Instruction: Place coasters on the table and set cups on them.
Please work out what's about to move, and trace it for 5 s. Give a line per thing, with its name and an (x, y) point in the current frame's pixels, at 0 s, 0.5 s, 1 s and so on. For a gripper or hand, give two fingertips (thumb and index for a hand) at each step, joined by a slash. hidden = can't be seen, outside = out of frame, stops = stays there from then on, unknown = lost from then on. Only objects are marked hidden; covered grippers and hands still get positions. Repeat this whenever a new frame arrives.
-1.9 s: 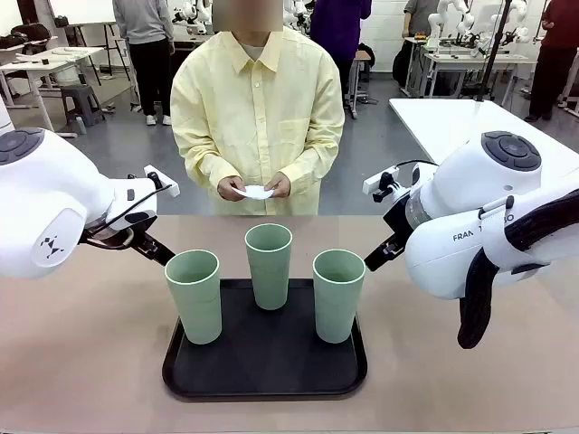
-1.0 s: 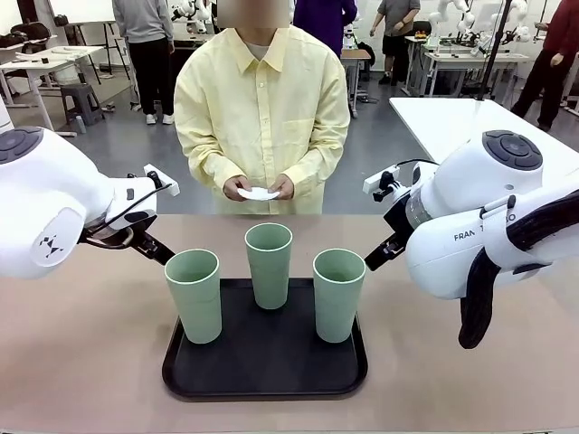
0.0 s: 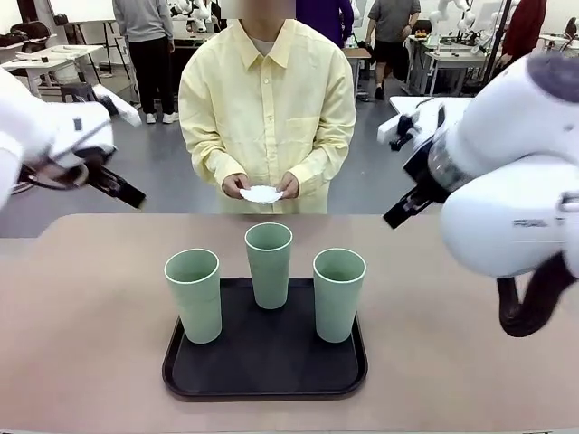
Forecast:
white scalloped coaster: (261, 194) (262, 193) (263, 193) (264, 193) (264, 193) (265, 194) (265, 196) (207, 205) (118, 248) (96, 260) (91, 262)
white scalloped coaster: (263, 194) (265, 193) (266, 193) (266, 193) (267, 193) (268, 194) (269, 196) (263, 185) (261, 174) (260, 179) (259, 187)
white scalloped coaster: (266, 195) (268, 194) (269, 193) (269, 193) (270, 193) (270, 195) (271, 196) (266, 186) (264, 175) (262, 180) (260, 188)
hand on the left: (249, 189)/(246, 197) (250, 189)/(247, 197) (252, 189)/(247, 197) (252, 189)/(248, 198) (252, 190)/(249, 198) (252, 191)/(248, 197) (252, 193)/(246, 196) (199, 200)/(194, 207) (116, 239)/(106, 239) (152, 224)/(149, 229) (219, 193)/(226, 206)
hand on the right: (277, 190)/(278, 197) (276, 189)/(278, 197) (276, 188)/(278, 197) (276, 189)/(278, 197) (277, 189)/(278, 197) (277, 190)/(277, 198) (278, 192)/(277, 200) (273, 183)/(267, 191) (272, 174)/(263, 181) (270, 178)/(265, 185) (268, 186)/(267, 193)
robot's left gripper: (140, 203)/(106, 181) (106, 231)/(71, 207) (114, 212)/(85, 203) (54, 162)/(56, 193) (22, 176)/(18, 212) outside outside outside outside (33, 190)/(23, 211) (15, 256)/(26, 239)
robot's right gripper: (427, 196)/(392, 222) (485, 238)/(441, 267) (480, 221)/(438, 231) (513, 219)/(504, 191) (539, 267)/(534, 233) (573, 276)/(570, 240) stops

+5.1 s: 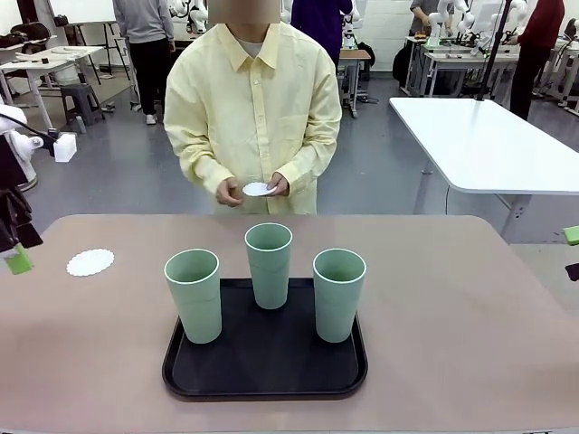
white scalloped coaster: (259, 189) (259, 190) (259, 192) (272, 193) (279, 193) stops
white scalloped coaster: (260, 190) (259, 191) (259, 193) (272, 193) (279, 194) stops
hand on the left: (233, 187)/(242, 202) (240, 190)/(243, 201) (248, 193)/(245, 200) (262, 194)/(259, 200) (269, 195)/(266, 200) stops
hand on the right: (268, 187)/(268, 194) (267, 189)/(268, 196) (267, 190)/(269, 197) (280, 189)/(281, 197) (287, 190)/(289, 198) (290, 191)/(291, 199) stops
robot's left gripper: (20, 267)/(33, 245) (23, 270)/(36, 246) (114, 260)/(131, 231) (95, 259)/(125, 229) (112, 257)/(139, 227) (125, 270)/(153, 238) (134, 291)/(156, 254) (143, 303)/(167, 268) (164, 301)/(186, 267) (175, 308)/(198, 275) (184, 315)/(207, 282)

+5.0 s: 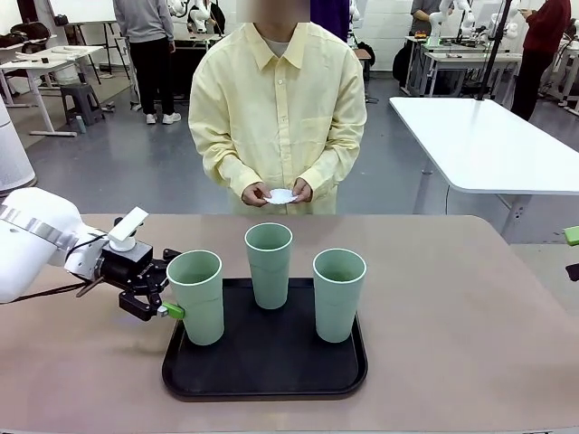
light green plastic cup: (197, 296) (199, 296) (199, 292) (174, 225) (144, 170) (91, 165) (38, 159) (26, 166) (32, 168) (47, 188) (61, 207)
robot's left gripper: (184, 315)/(207, 282) (199, 324)/(222, 293) (201, 321)/(223, 292) (185, 244)/(203, 216) (166, 195)/(179, 174) (123, 194)/(137, 173) (48, 182)/(64, 163) (38, 186)/(51, 168) (44, 189)/(56, 170) (49, 195)/(61, 177) (73, 225)/(84, 207)

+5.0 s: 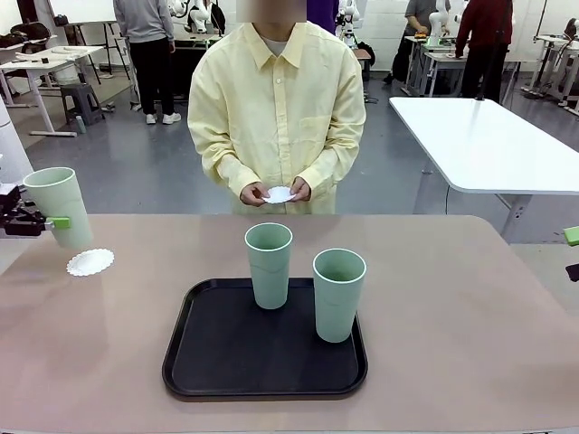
light green plastic cup: (61, 207) (65, 216) (70, 223) (72, 229) (73, 234) stops
robot's left gripper: (73, 225)/(84, 207) (75, 234)/(86, 215) (81, 244)/(93, 224) (83, 251)/(95, 232) (80, 254)/(95, 232) (77, 255)/(93, 232) (71, 255)/(87, 234) (62, 261)/(80, 239) (43, 262)/(64, 239) outside/(11, 199) outside/(1, 231)

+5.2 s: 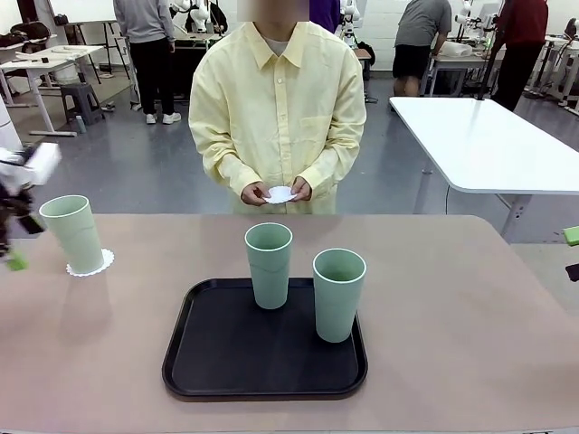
white scalloped coaster: (280, 194) (280, 194) (280, 194) (280, 194) (280, 193) (280, 192) (280, 191) (279, 192) (269, 188) hidden hidden
white scalloped coaster: (280, 195) (280, 195) (280, 195) (280, 195) (280, 194) (280, 193) (281, 192) (282, 193) (284, 188) (282, 174) (281, 167)
hand on the left: (270, 196)/(267, 201) (270, 196)/(267, 201) (270, 196)/(267, 201) (269, 195)/(266, 200) (268, 194)/(266, 199) (267, 191)/(266, 197) (266, 189)/(266, 195) (264, 189)/(265, 195) (255, 187)/(258, 193) (253, 211)/(254, 220) (254, 228)/(248, 239)
hand on the right: (292, 192)/(292, 200) (292, 192)/(292, 200) (292, 192)/(292, 200) (292, 192)/(292, 200) (292, 191)/(292, 199) (294, 190)/(292, 198) (294, 189)/(290, 196) (295, 190)/(290, 197) (295, 186)/(288, 193) (292, 172)/(280, 178) (289, 167)/(276, 172)
robot's left gripper: (17, 268)/(37, 234) (103, 256)/(100, 222) (86, 259)/(87, 225) (86, 259)/(88, 225) (99, 257)/(76, 234) (47, 256)/(12, 251) outside outside outside stops

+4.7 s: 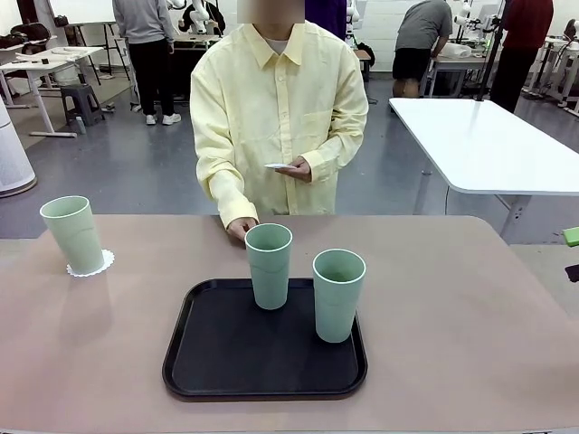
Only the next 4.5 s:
white scalloped coaster: (280, 166) (281, 168) (273, 177) (264, 186) (257, 193) (260, 193) (269, 192) (276, 191) (283, 190) (281, 191)
hand on the left: (255, 229)/(253, 239) (253, 227)/(244, 240) (252, 215)/(245, 226) (250, 204)/(245, 212) (249, 194)/(245, 201) (252, 194)/(248, 200) (261, 192)/(257, 199) (268, 191)/(264, 197) (274, 190)/(271, 195) (272, 191)/(269, 197)
hand on the right: (289, 165)/(276, 171) (289, 167)/(276, 173) (280, 176)/(273, 182) (271, 185)/(269, 191) (263, 192)/(267, 199) (265, 191)/(269, 199) (275, 190)/(277, 198) (282, 189)/(285, 197) (289, 189)/(292, 196) (287, 189)/(290, 197)
robot's left gripper: outside outside outside outside outside (116, 248)/(115, 218) (152, 231)/(150, 209) (152, 233)/(150, 210) (181, 228)/(189, 204) (187, 241)/(201, 214)

